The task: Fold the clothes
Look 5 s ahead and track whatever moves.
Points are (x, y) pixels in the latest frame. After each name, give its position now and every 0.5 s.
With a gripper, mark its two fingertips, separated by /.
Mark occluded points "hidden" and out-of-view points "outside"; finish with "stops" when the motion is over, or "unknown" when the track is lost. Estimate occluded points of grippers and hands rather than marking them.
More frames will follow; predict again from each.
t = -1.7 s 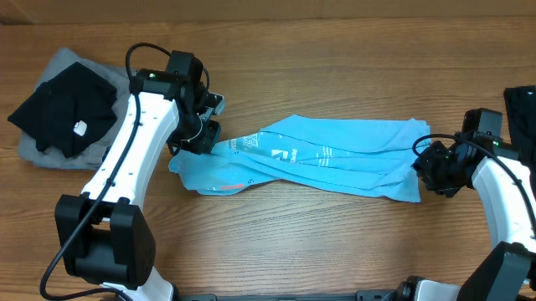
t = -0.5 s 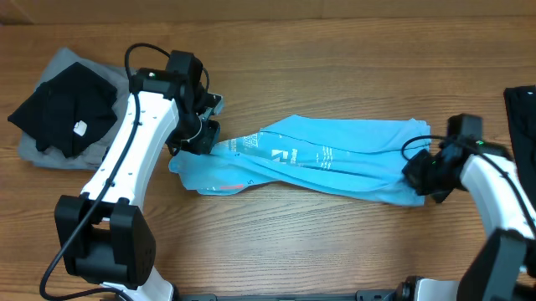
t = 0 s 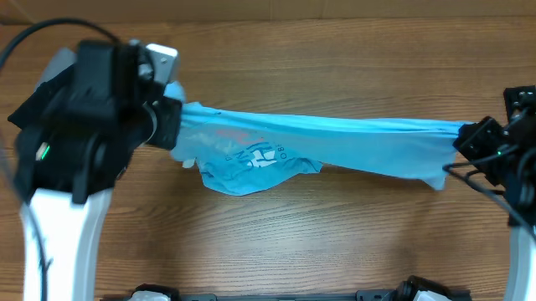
light blue printed t-shirt: (297, 149) (286, 159) (275, 169) (267, 164) (264, 136) (286, 181) (290, 196) (300, 192) stops
robot's left gripper: (165, 108)/(166, 108) (117, 131)/(118, 131) (75, 143)/(75, 143) (110, 116)/(110, 116) (105, 108)/(106, 108) (97, 160)/(97, 160) (177, 123)/(178, 123) (212, 130)/(213, 130) stops
robot's right gripper: (463, 130)/(463, 130) (467, 127)/(467, 128) (511, 110)/(511, 110) (505, 98)/(505, 98) (498, 108)/(498, 108) (489, 142)/(489, 142) (451, 136)/(452, 136) (430, 145)/(430, 145) (430, 145)/(430, 145) (428, 143)/(435, 149) (413, 150)/(431, 166)

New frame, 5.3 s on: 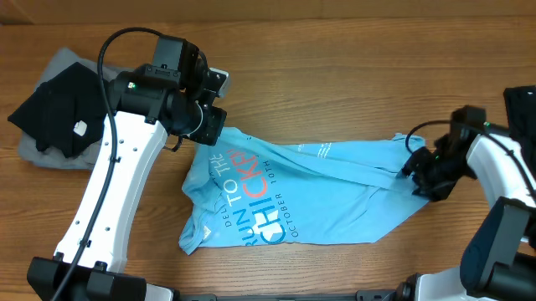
robot's right gripper: (396, 179)/(412, 193) (393, 187)/(404, 199) (389, 193)/(400, 204) (386, 180)/(396, 193) (388, 188)/(390, 190) (382, 181)/(391, 193) (380, 177)/(387, 189) (383, 183)/(387, 191) (381, 182)/(384, 187) (382, 182)/(386, 190) (357, 174)/(365, 185)

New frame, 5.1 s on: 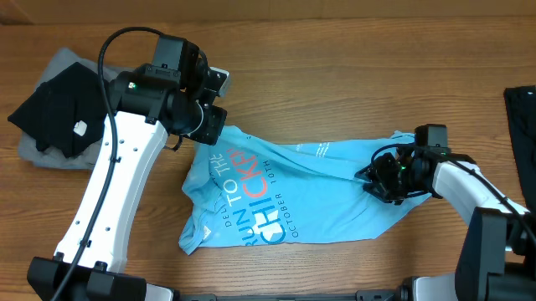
light blue printed t-shirt: (300, 189) (301, 188) (301, 187) (301, 186) (300, 184) (300, 183) (300, 183) (295, 170) (276, 171) (327, 130) (310, 10)
robot's left gripper: (215, 128)/(216, 128) (215, 128)/(216, 128) (213, 131)/(213, 131) (211, 123)/(211, 123) (210, 123)/(210, 123) (210, 122)/(211, 122) (208, 124)/(208, 124) (177, 104)/(178, 104) (74, 149)/(74, 149) (151, 4)/(151, 4) outside
robot's right gripper: (356, 176)/(365, 187) (369, 172)/(373, 177) (374, 174)/(374, 174) (388, 160)/(388, 160) (380, 163)/(388, 170) (364, 170)/(372, 178) (373, 179)/(373, 179) (443, 136)/(443, 136) (499, 134)/(500, 134) (502, 24)/(502, 24) outside

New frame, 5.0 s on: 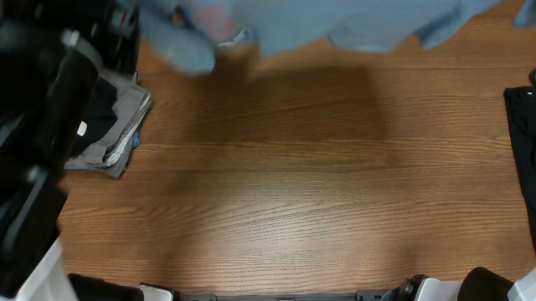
light blue printed t-shirt: (310, 10) (298, 66) (293, 95) (293, 107) (293, 119) (294, 119) (295, 120) (295, 120) (297, 122) (300, 124) (303, 127)
robot's left gripper: outside (194, 87)/(194, 87) (211, 166)/(211, 166) (219, 188)/(220, 188) (207, 177)/(217, 181) (207, 169)/(217, 172) (207, 168)/(217, 171) (207, 167)/(218, 170) (206, 168)/(218, 171) (207, 177)/(222, 180) (205, 173)/(217, 173)
robot's right gripper: outside (437, 94)/(437, 94) (416, 168)/(418, 170) (419, 165)/(435, 179) (417, 173)/(431, 189) (422, 182)/(423, 183) (433, 168)/(455, 188) (423, 180)/(429, 191) (451, 190)/(451, 190) (462, 187)/(463, 188) (468, 182)/(468, 182)

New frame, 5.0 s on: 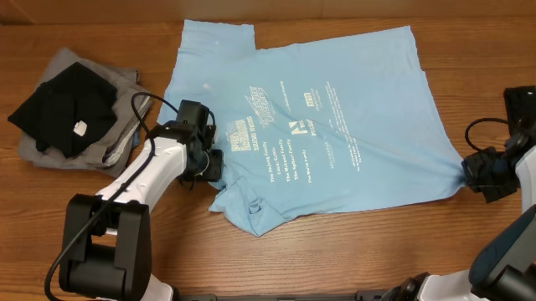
light blue printed t-shirt: (303, 127) (302, 127) (301, 127) (301, 127) (295, 122) (296, 120) (296, 123) (291, 134) (283, 148) stops
robot's left gripper: (205, 173)/(217, 173) (190, 187)/(190, 187) (173, 156)/(180, 154) (195, 156)/(196, 155) (158, 141)/(160, 140) (171, 152)/(182, 149) (204, 177)/(205, 177) (176, 209)/(176, 209) (153, 203)/(154, 202) (159, 147)/(179, 143) (202, 135)/(218, 138)
robot's right gripper: (468, 182)/(468, 182) (469, 181)/(469, 181) (469, 181)/(469, 181) (469, 181)/(469, 181) (468, 181)/(468, 181) (468, 181)/(469, 181) (469, 181)/(469, 181) (462, 198)/(463, 199) (455, 188)/(473, 214) (421, 107)/(423, 109) (396, 106)/(396, 106)

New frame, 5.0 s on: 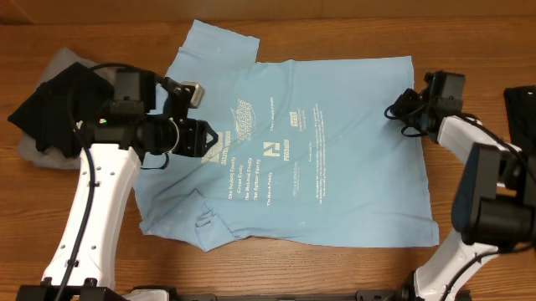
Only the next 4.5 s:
light blue printed t-shirt: (283, 148) (304, 149) (313, 148) stops
robot's left gripper: (202, 135)/(218, 138) (208, 136)/(224, 139) (204, 144)/(220, 147) (198, 160)/(217, 163) (227, 177)/(238, 181) (226, 189)/(233, 192) (218, 189)/(218, 189) (199, 177)/(199, 177) stops
robot's right gripper: (396, 106)/(396, 106) (434, 114)/(434, 114) (443, 98)/(449, 105) (443, 99)/(454, 111) (430, 121)/(441, 132) (428, 126)/(439, 138) (438, 135)/(452, 149) (456, 193)/(465, 209) (472, 226)/(475, 237) (457, 244)/(459, 258)

